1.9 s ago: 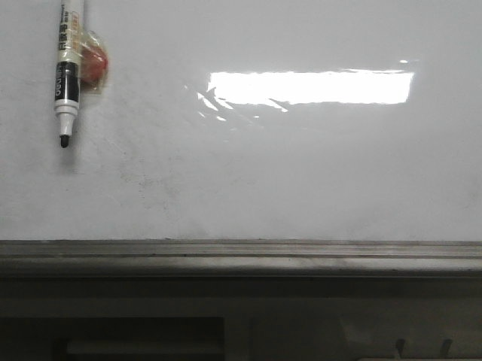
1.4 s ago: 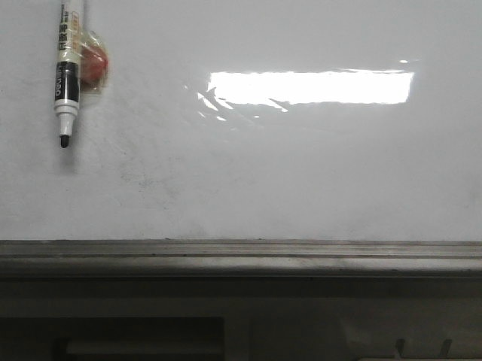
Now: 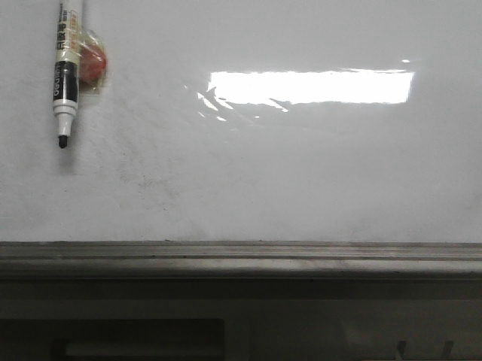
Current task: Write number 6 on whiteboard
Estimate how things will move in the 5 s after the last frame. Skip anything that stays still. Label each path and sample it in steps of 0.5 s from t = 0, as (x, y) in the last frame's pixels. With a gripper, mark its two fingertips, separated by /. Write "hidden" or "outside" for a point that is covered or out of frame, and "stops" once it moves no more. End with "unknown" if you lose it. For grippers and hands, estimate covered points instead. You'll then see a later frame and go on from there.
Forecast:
whiteboard marker with taped red magnet: (72, 54) (72, 54) (72, 54) (82, 51) (82, 47) (121, 111) (127, 91) (135, 72) (168, 30) (254, 3) (320, 0)
left gripper: outside outside (0, 102)/(17, 60) (64, 104)/(63, 78) (88, 111)/(79, 92) (90, 200)/(92, 167) (105, 175)/(104, 144) (105, 147)/(102, 121) (61, 55)/(52, 45) outside outside
right gripper: outside outside outside outside outside (369, 8)/(343, 0) (212, 48)/(181, 0) (185, 48)/(147, 6) outside outside outside

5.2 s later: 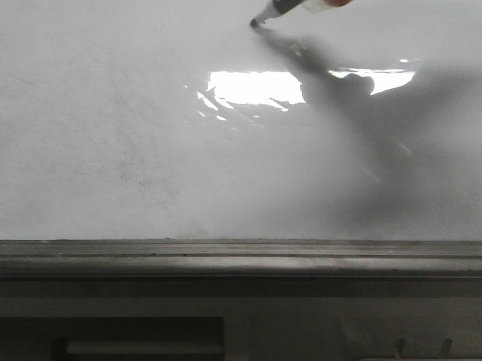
whiteboard marker with taped red magnet: (320, 0) (320, 107) (299, 46) (253, 25) (234, 10) (234, 12) (228, 10) (205, 4) (145, 12) (28, 42) (52, 57)
left gripper: outside outside outside outside (177, 25)/(152, 9) (223, 58)/(201, 44) (213, 51)/(195, 42) (200, 34)/(182, 26) (148, 39)/(132, 32) (38, 77)/(24, 69) (71, 88)/(31, 32)
right gripper: outside (359, 93)/(343, 86) (345, 27)/(328, 18) outside outside outside outside outside outside (470, 66)/(434, 38) (470, 66)/(434, 38)

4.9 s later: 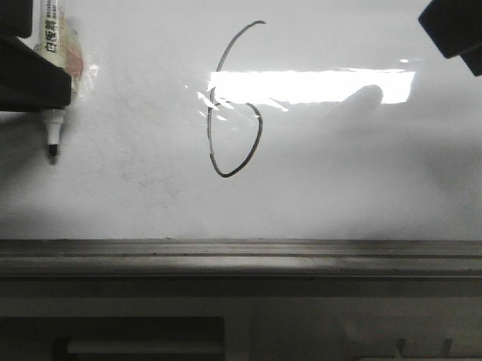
whiteboard marker with taped red magnet: (54, 51) (44, 81) stops
left gripper: (69, 91)/(30, 24) (79, 74)/(34, 64) outside outside outside outside outside outside outside outside outside
right gripper: (470, 66)/(434, 38) (470, 67)/(433, 39) (472, 50)/(436, 22) outside outside outside outside outside outside outside outside

